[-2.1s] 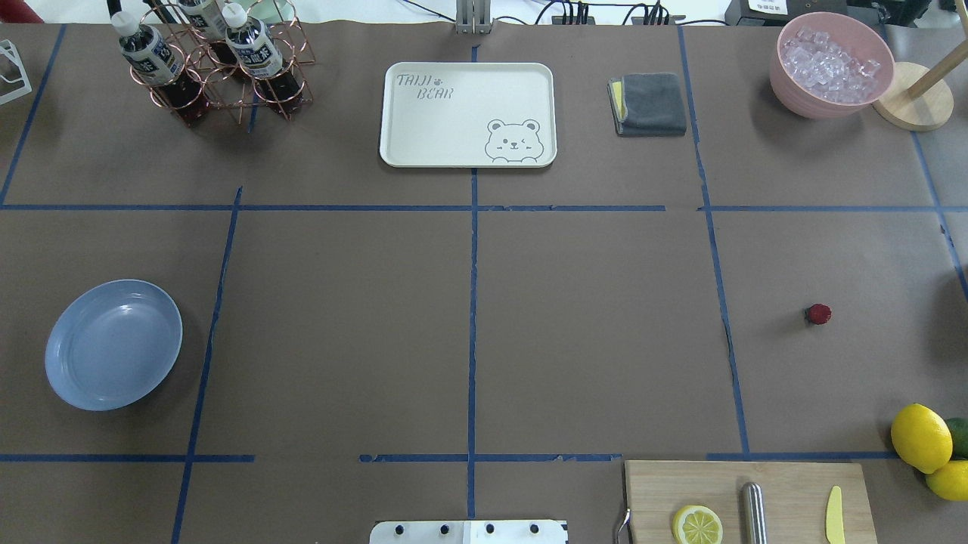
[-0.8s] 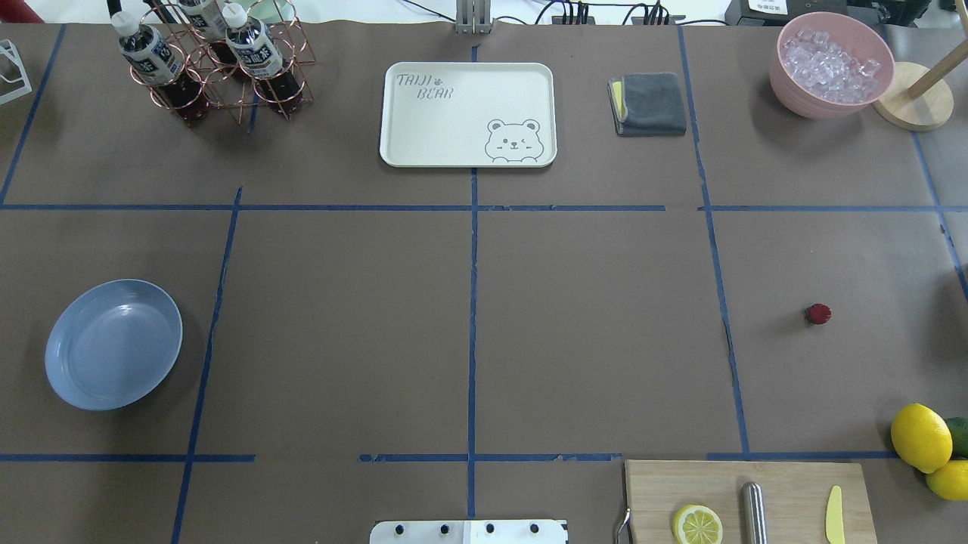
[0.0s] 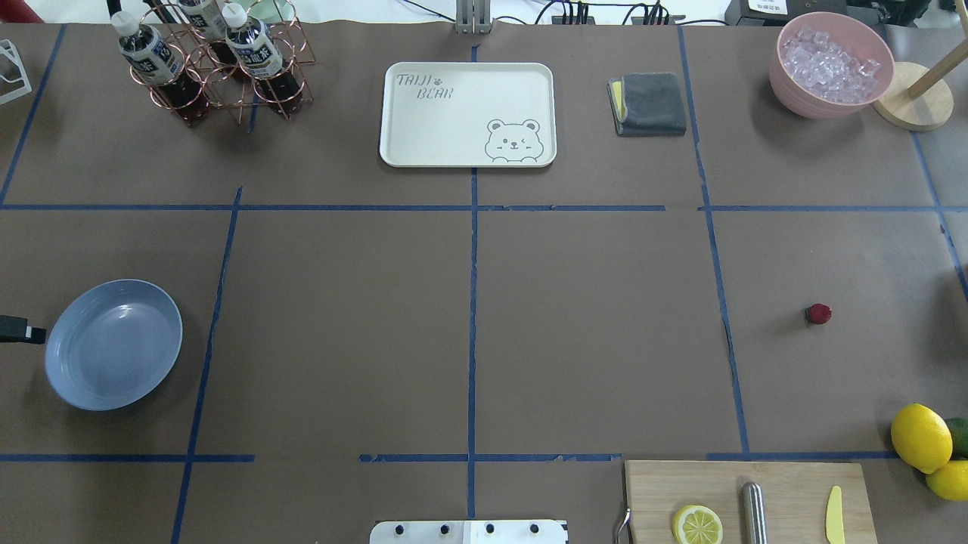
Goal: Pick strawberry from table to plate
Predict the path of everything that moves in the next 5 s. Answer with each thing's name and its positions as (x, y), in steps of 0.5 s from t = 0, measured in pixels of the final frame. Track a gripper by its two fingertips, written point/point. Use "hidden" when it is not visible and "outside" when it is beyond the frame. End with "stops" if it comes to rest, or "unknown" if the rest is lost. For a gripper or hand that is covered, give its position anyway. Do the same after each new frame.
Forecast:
blue plate: (113, 345) (113, 345) (112, 345) (121, 346) (138, 347) (254, 305) (421, 256) (469, 294) (481, 314) stops
robot's left gripper: outside/(44, 336) (30, 352)/(72, 345) (49, 354)/(67, 351) (64, 350)/(67, 349) (81, 348)/(84, 348) (202, 267)/(204, 266) (364, 279)/(367, 278) (414, 323)/(417, 321) (415, 336)/(421, 333) (385, 329)/(428, 309) (357, 297)/(414, 275)
robot's right gripper: outside outside outside outside outside outside outside (966, 185)/outside (944, 181)/outside (930, 191)/outside (874, 232)/(931, 235)

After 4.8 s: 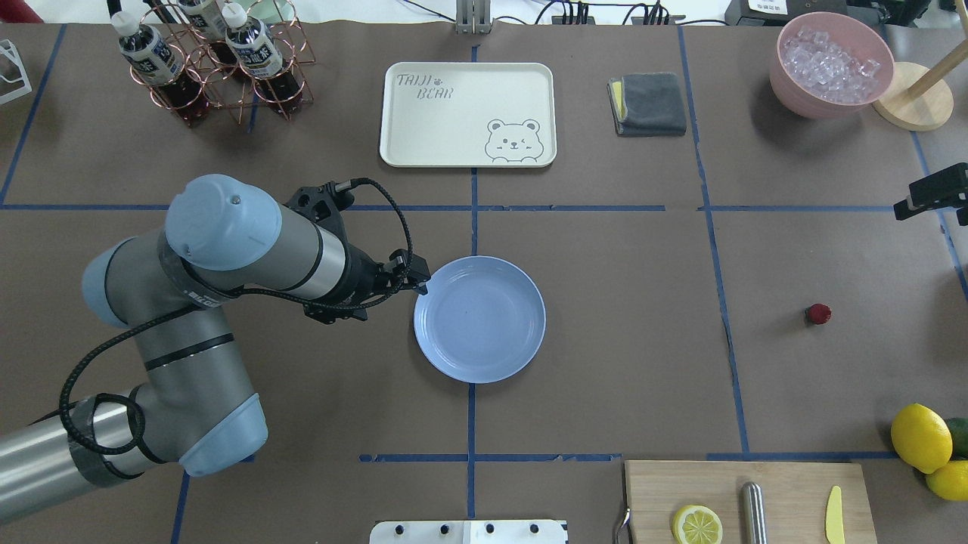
red strawberry: (818, 314) (818, 314) (818, 314) (818, 314) (818, 314) (817, 314) (807, 301) (752, 258) (657, 224) (594, 235) (552, 266)
robot's left gripper: (367, 312)/(422, 289) (327, 256)/(386, 234) (281, 223)/(344, 202) (273, 218)/(336, 198) (272, 217)/(335, 196) (272, 217)/(335, 196) (270, 212)/(333, 191) (222, 170)/(288, 155) (127, 137)/(197, 139) (3, 94)/(75, 114) outside
robot's right gripper: (896, 215)/(953, 220) (842, 267)/(897, 268) (806, 301)/(860, 298) (796, 311)/(849, 307) (791, 311)/(839, 307) (801, 313)/(827, 311) (802, 304)/(820, 303) (746, 253)/(764, 254) (616, 218)/(635, 221) (516, 252)/(535, 254) (477, 290)/(496, 291)

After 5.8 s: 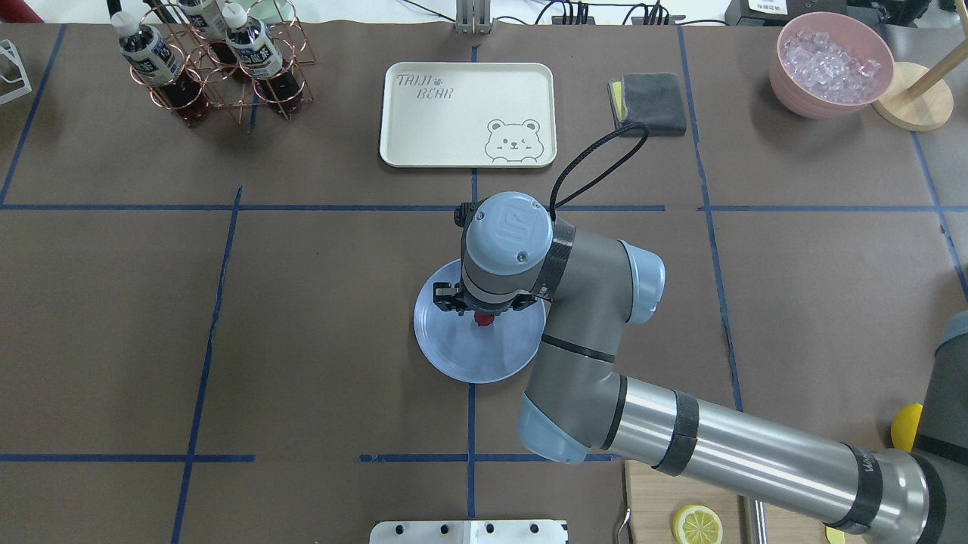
robot's right gripper: (464, 309)/(492, 309) (457, 273)/(517, 275) (559, 193)/(625, 191) (752, 141)/(813, 133) (913, 175)/outside outside outside outside outside stops

